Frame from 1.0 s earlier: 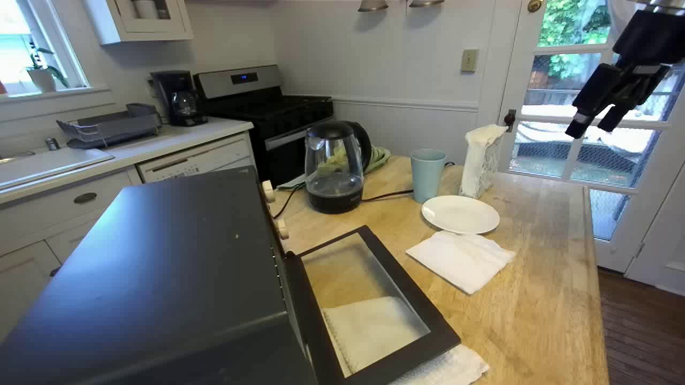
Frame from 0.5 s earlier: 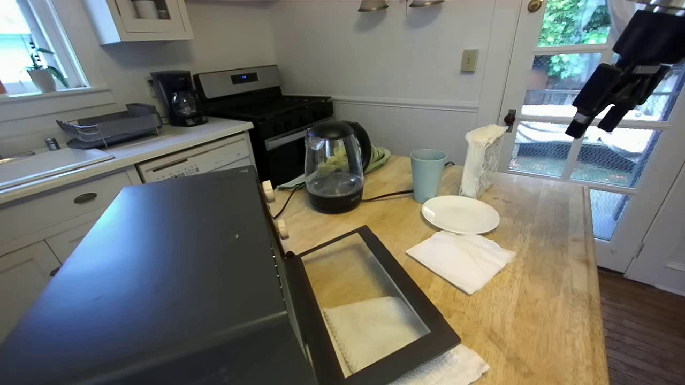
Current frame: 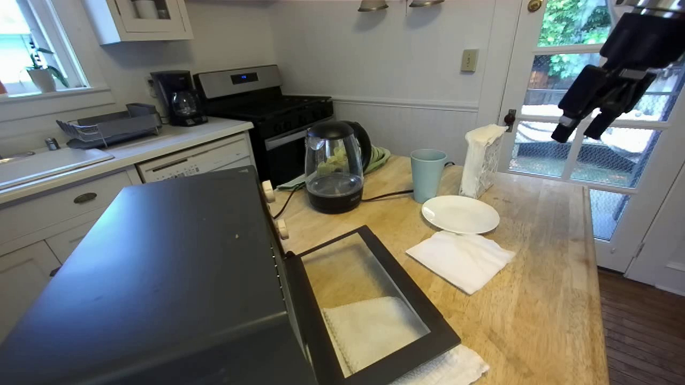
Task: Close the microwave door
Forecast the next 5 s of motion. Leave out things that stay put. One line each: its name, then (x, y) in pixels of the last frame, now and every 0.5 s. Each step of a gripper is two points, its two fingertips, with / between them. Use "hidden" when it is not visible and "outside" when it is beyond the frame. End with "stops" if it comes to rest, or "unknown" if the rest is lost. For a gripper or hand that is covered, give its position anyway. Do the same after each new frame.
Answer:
black-framed glass oven door with white handle: (360, 303) (360, 303) (360, 303) (360, 303) (360, 303) (360, 303) (360, 303) (360, 302) (359, 296) (351, 280) (337, 272)
gripper: (590, 137)/(559, 141) (522, 170)/(485, 167) (456, 196)/(424, 187) (406, 206)/(395, 202) (394, 231)/(394, 231) (388, 237)/(387, 237) (375, 233)/(374, 233) (369, 233)/(369, 233) (363, 224)/(363, 224) (343, 201)/(342, 201) (323, 180)/(322, 179)

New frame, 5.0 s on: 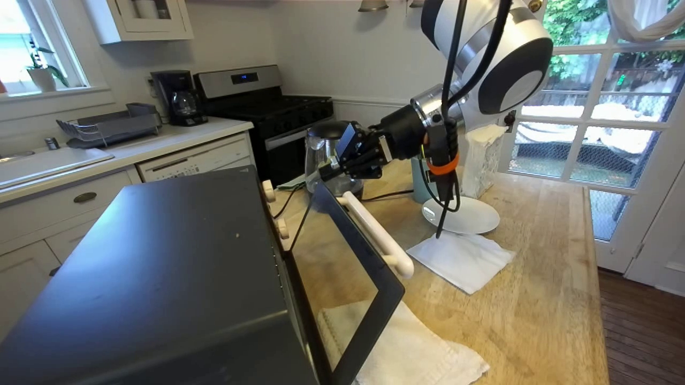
black-framed glass oven door with white handle: (337, 272) (338, 273) (338, 273) (338, 273) (338, 273) (334, 270) (330, 268) (316, 263) (287, 255) stops
gripper: (323, 180)/(322, 179) (320, 185)/(320, 185) (325, 176)/(325, 175) (337, 178)/(337, 178) (334, 187)/(334, 187) (328, 192)/(328, 192) (323, 190)/(323, 190) (312, 185)/(312, 185) (312, 181)/(312, 181) (363, 190)/(360, 189) (456, 213)/(438, 212)

